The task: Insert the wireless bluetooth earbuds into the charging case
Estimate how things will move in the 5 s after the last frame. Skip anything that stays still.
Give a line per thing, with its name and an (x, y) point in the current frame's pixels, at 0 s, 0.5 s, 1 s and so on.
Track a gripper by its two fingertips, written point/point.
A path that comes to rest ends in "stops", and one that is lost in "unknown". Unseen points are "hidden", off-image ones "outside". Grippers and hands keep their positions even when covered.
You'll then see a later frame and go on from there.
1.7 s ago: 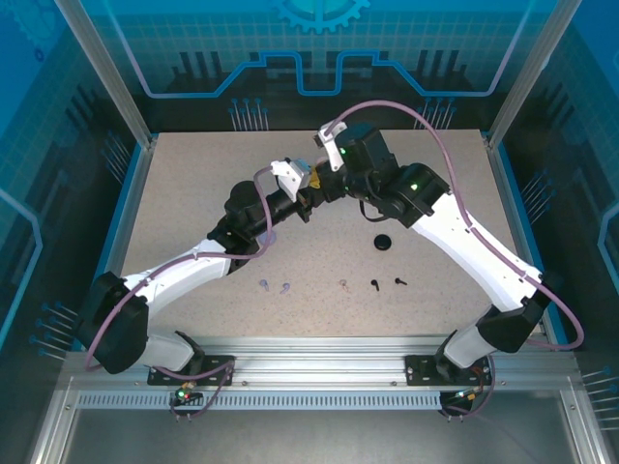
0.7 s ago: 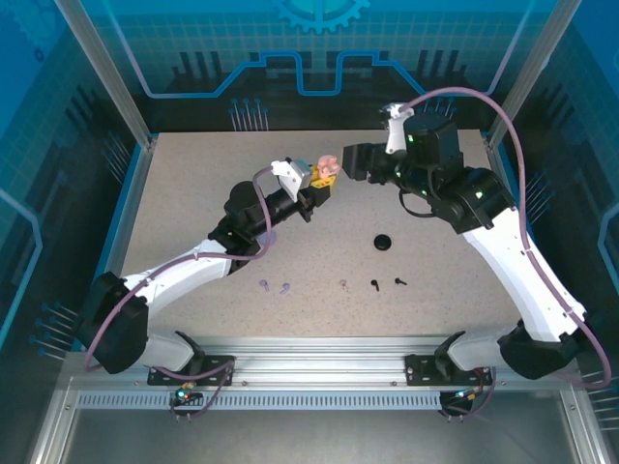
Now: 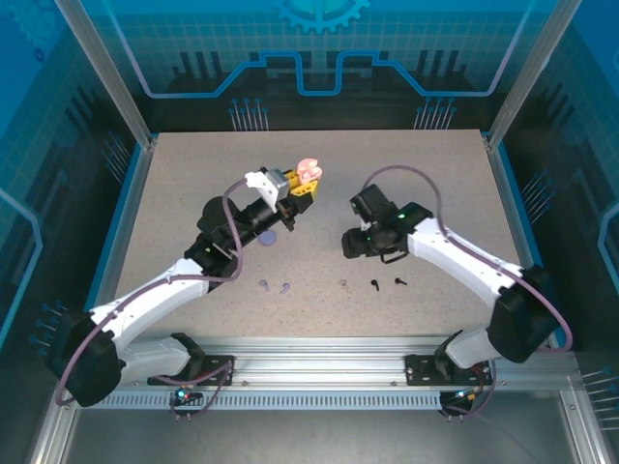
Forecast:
pink earbud: (306, 177) (298, 183) (296, 185) (296, 185) (296, 185) (297, 182) (300, 179) stops
robot's right gripper: (350, 248)/(371, 245) (339, 274)/(353, 270) (338, 283)/(350, 278) (339, 285)/(348, 281) (341, 283)/(345, 282) (345, 224)/(349, 224) (345, 144)/(352, 143) (314, 156)/(321, 153) (309, 164)/(314, 162) stops

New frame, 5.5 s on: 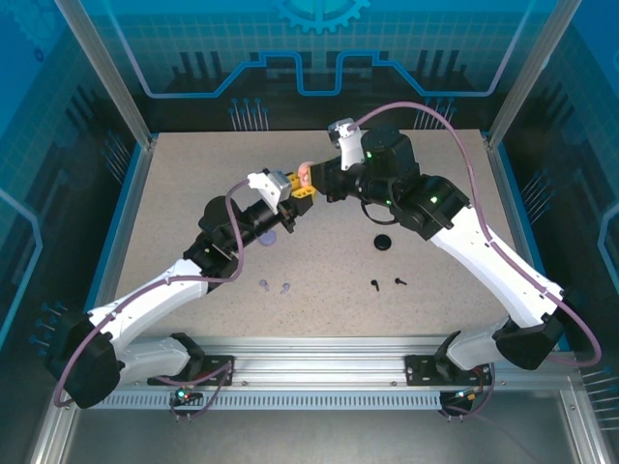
pink charging case: (308, 174) (308, 173) (312, 175) (317, 182) (326, 190) (340, 196) hidden hidden (340, 206) stops
robot's left gripper: (310, 178)/(315, 183) (310, 177)/(315, 183) (313, 180)/(318, 186) (318, 185)/(323, 191) (323, 189)/(328, 194) (342, 204)/(347, 205) (342, 218)/(346, 217) (330, 214)/(347, 205) (303, 187)/(328, 177) (280, 175)/(308, 168) (274, 197)/(301, 187)
robot's right gripper: (311, 170)/(316, 168) (326, 147)/(348, 142) (306, 135)/(324, 133) (312, 165)/(328, 162) (351, 165)/(375, 167) (377, 215)/(400, 220) (381, 221)/(403, 228) (382, 219)/(407, 226) (395, 191)/(423, 199) (392, 218)/(418, 223) (374, 235)/(397, 243)

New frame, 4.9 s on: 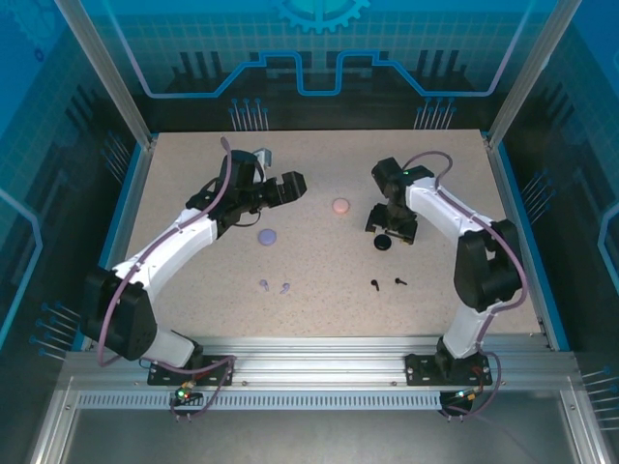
black charging case: (382, 242) (382, 242) (376, 242) (353, 246) (335, 253) (335, 254) (339, 241) (336, 213) (325, 207) stops
robot's left gripper: (274, 193)/(302, 184) (277, 198)/(303, 188) (284, 201)/(309, 192) (284, 200)/(309, 192) (279, 200)/(306, 192) (265, 189)/(292, 178) (266, 206)/(289, 194) (294, 214)/(312, 206) (310, 217)/(320, 213) (312, 209)/(320, 205) (316, 206)/(320, 204)
robot's right gripper: (376, 233)/(400, 240) (370, 235)/(392, 245) (375, 237)/(388, 243) (339, 243)/(352, 243) (328, 252)/(342, 251) (328, 252)/(342, 251) (333, 238)/(347, 242) (331, 203)/(341, 212) (317, 197)/(326, 208) stops

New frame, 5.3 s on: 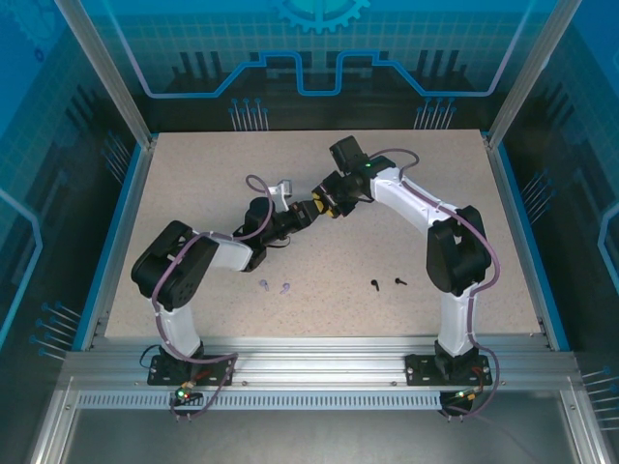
black charging case: (322, 206) (326, 199) (329, 196) (331, 200) (331, 200) (331, 200) (331, 199) (331, 196) (333, 189) (335, 183) (338, 180)
robot's left gripper: (317, 207)/(320, 205) (321, 206)/(324, 204) (329, 198)/(331, 198) (329, 202)/(331, 203) (328, 202)/(329, 202) (328, 201)/(330, 201) (329, 198)/(330, 199) (330, 199)/(331, 199) (330, 198)/(331, 198) (329, 194)/(336, 196) (326, 163)/(337, 172)
robot's right gripper: (317, 199)/(325, 210) (338, 175)/(355, 193) (346, 202)/(365, 204) (338, 203)/(353, 202) (349, 197)/(363, 199) (346, 198)/(358, 198) (338, 205)/(348, 205) (339, 201)/(347, 201) (338, 200)/(339, 200) (341, 193)/(341, 193) (351, 174)/(351, 174)

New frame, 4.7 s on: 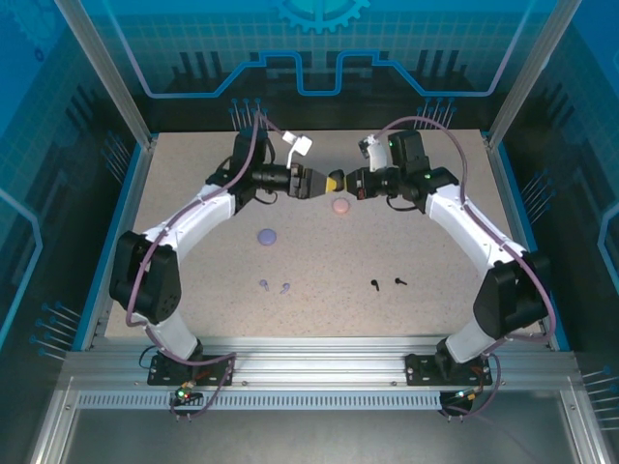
black charging case: (336, 181) (339, 180) (341, 179) (335, 177) (334, 177) (334, 176) (334, 175) (327, 175) (308, 174) (306, 186) (299, 185)
robot's left gripper: (325, 181)/(335, 186) (327, 174)/(335, 180) (328, 182)/(333, 185) (333, 185)/(337, 187) (334, 186)/(337, 187) (334, 185)/(337, 186) (334, 184)/(336, 185) (329, 181)/(331, 183) (310, 180)/(313, 183) (308, 189)/(312, 192) (302, 190)/(307, 194)
robot's right gripper: (345, 183)/(345, 183) (352, 176)/(352, 176) (351, 177)/(351, 176) (342, 176)/(342, 175) (342, 176)/(342, 176) (342, 176)/(342, 176) (342, 176)/(349, 171) (381, 180)/(399, 178) (369, 233)/(388, 234) (368, 262)/(385, 259) (364, 280)/(379, 276)

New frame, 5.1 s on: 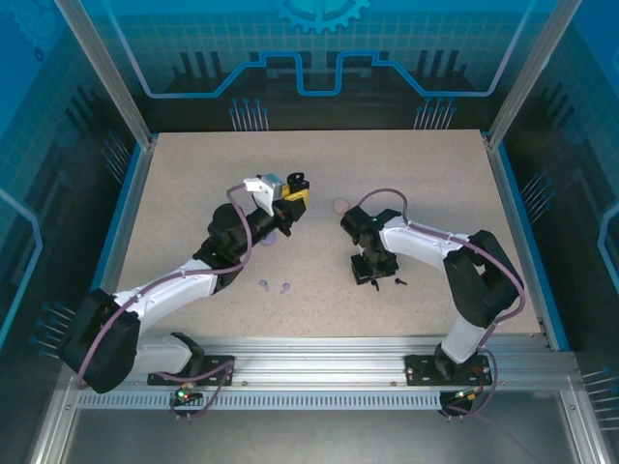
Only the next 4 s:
black charging case: (297, 184) (299, 184) (304, 187) (309, 187) (310, 186) (318, 180) (323, 176) stops
robot's left gripper: (301, 188)/(306, 191) (302, 187)/(307, 190) (309, 192)/(314, 196) (313, 192)/(317, 196) (315, 190)/(319, 195) (321, 184)/(326, 190) (327, 179)/(332, 185) stops
robot's right gripper: (364, 280)/(379, 276) (368, 285)/(381, 281) (369, 285)/(378, 282) (371, 284)/(375, 283) (372, 251)/(374, 251) (370, 174)/(373, 174) (344, 156)/(348, 155) (326, 162)/(329, 161) (327, 172)/(330, 171)

